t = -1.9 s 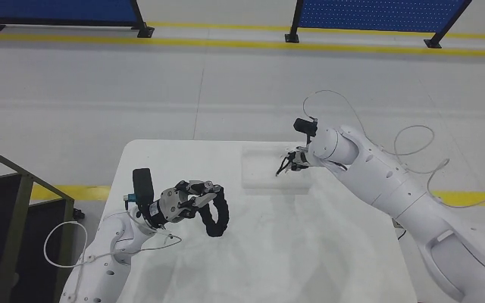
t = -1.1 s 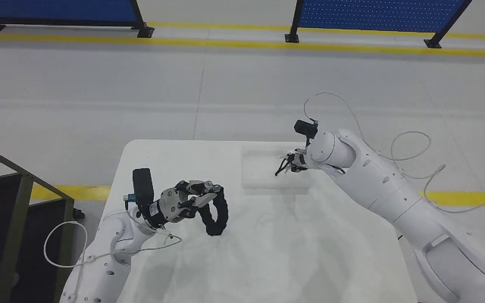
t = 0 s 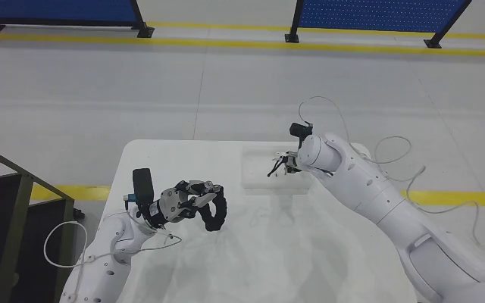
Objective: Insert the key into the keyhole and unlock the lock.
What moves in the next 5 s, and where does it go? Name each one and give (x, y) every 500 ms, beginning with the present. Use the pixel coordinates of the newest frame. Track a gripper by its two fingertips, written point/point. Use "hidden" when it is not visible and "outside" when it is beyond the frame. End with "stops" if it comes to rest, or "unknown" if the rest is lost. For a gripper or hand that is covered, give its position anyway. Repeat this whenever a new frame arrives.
clear plastic tray: (276, 169) (276, 169) (276, 169) (276, 169) (276, 169) (275, 170) (274, 172) (273, 174) (283, 179) (282, 191) (281, 184)
robot's right gripper: (286, 164)/(286, 164) (272, 151)/(294, 157) (269, 165)/(293, 162) (275, 173)/(288, 171) (278, 172)/(289, 170) (276, 176)/(288, 173) (286, 173)/(286, 173) (288, 170)/(289, 169) (300, 171)/(300, 171) (295, 192)/(296, 191) (285, 175)/(286, 175)

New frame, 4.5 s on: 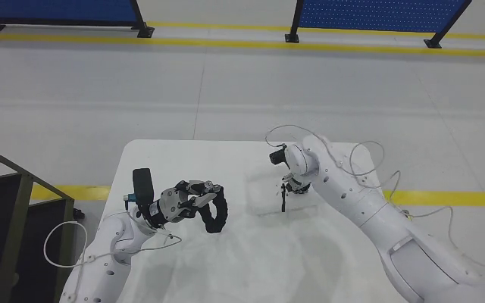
clear plastic tray: (282, 191) (281, 184) (280, 177) (284, 178) (287, 182) (289, 184) (290, 185) (290, 185) (290, 185) (291, 186) (293, 181)
robot's right gripper: (295, 192)/(296, 191) (285, 175)/(286, 175) (287, 168)/(287, 168) (300, 177)/(301, 176) (299, 189)/(299, 189) (301, 184)/(306, 183) (294, 182)/(310, 180) (292, 192)/(308, 189) (294, 188)/(309, 186) (294, 195)/(307, 192) (306, 188)/(306, 188)

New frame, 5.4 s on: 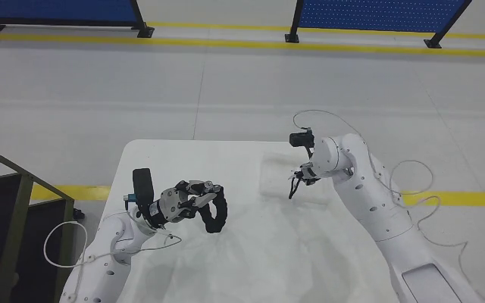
black chain lock: (212, 208) (212, 208) (214, 208) (216, 208) (229, 210) (242, 215) (244, 218) (245, 220) (242, 218) (244, 219) (245, 219)
small silver key: (297, 176) (278, 176) (273, 188) (268, 201) (259, 212) (259, 210) (256, 207) (253, 203) (254, 199) (258, 200) (260, 200)
robot's left gripper: (212, 182)/(213, 183) (212, 182)/(213, 183) (212, 182)/(213, 183) (213, 182)/(213, 183) (238, 186)/(238, 187) (251, 193)/(251, 194) (254, 196)/(254, 197) (253, 197)/(253, 198) (244, 192)/(244, 193) (251, 196)/(251, 196) (255, 197)/(256, 198)
robot's right gripper: (300, 178)/(301, 178) (276, 181)/(277, 181) (269, 201)/(269, 201) (268, 206)/(268, 206) (261, 223)/(261, 223) (261, 217)/(262, 217) (257, 214)/(257, 214) (254, 204)/(254, 204) (255, 197)/(255, 198) (260, 197)/(261, 197) (261, 195)/(262, 195)

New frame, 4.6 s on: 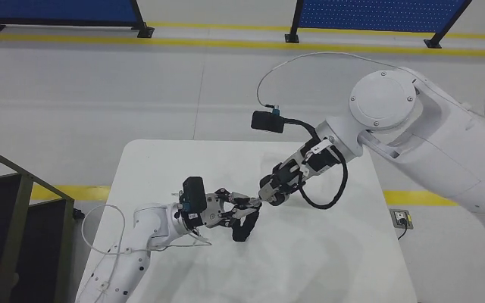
black chain lock: (245, 220) (246, 219) (246, 218) (247, 216) (246, 214) (245, 214) (245, 215) (246, 216) (246, 216) (239, 213) (231, 214)
small silver key: (258, 200) (260, 200) (262, 199) (263, 199) (262, 197) (262, 197) (261, 196) (261, 194) (261, 193) (251, 186) (245, 179)
robot's left gripper: (253, 197)/(254, 198) (255, 197)/(256, 198) (254, 194)/(254, 195) (256, 194)/(256, 195) (256, 193)/(256, 194) (255, 192)/(255, 193) (254, 191)/(254, 192) (255, 193)/(255, 194) (257, 194)/(257, 195) (247, 191)/(247, 192) (237, 190)/(238, 190)
robot's right gripper: (260, 198)/(261, 197) (261, 195)/(262, 195) (266, 199)/(267, 199) (263, 198)/(264, 198) (262, 195)/(263, 195) (262, 196)/(263, 196) (262, 197)/(263, 197) (260, 194)/(261, 194) (255, 192)/(257, 192) (256, 197)/(291, 180) (263, 204)/(284, 172)

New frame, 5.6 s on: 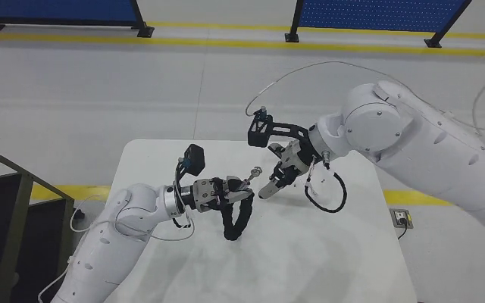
black chain lock: (237, 212) (240, 211) (242, 209) (241, 212) (240, 215) (238, 216) (238, 215) (240, 216) (243, 217) (245, 220) (244, 225)
small silver key: (255, 173) hidden hidden hidden hidden hidden hidden (254, 189) (252, 190) (249, 193) (241, 197)
robot's left gripper: (246, 186)/(246, 186) (250, 182)/(250, 183) (251, 183)/(251, 183) (249, 185)/(250, 186) (248, 192)/(249, 193) (249, 194)/(249, 194) (248, 193)/(248, 194) (249, 194)/(249, 195) (253, 196)/(253, 196) (253, 198)/(253, 199) (249, 201)/(249, 201)
robot's right gripper: (261, 199)/(272, 156) (260, 216)/(260, 162) (261, 226)/(259, 169) (256, 218)/(256, 163) (260, 198)/(254, 158) (255, 191)/(253, 182) (259, 194)/(256, 181) (257, 189)/(257, 188) (248, 192)/(248, 191) (244, 198)/(245, 197) (247, 204)/(258, 181)

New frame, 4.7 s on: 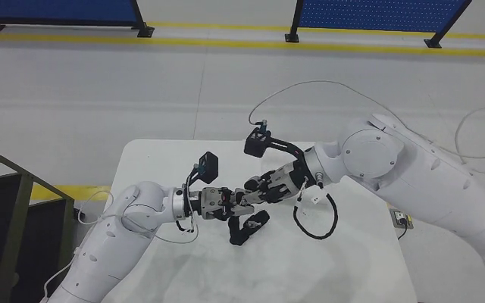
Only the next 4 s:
black chain lock: (246, 221) (243, 227) (239, 232) stops
small silver key: (249, 194) (236, 199) (227, 203) (229, 207) (226, 203) stops
robot's left gripper: (253, 199)/(253, 200) (241, 203)/(241, 204) (222, 216)/(223, 217) (205, 186)/(220, 224) (197, 152)/(208, 197) (191, 141)/(203, 188) (190, 139)/(202, 186) (183, 108)/(195, 161) (189, 115)/(198, 167)
robot's right gripper: (244, 200)/(245, 199) (254, 209)/(267, 177) (257, 200)/(270, 162) (246, 190)/(259, 150) (248, 158)/(259, 121) (258, 149)/(268, 112) (260, 148)/(270, 111) (293, 154)/(298, 114) (299, 151)/(304, 111)

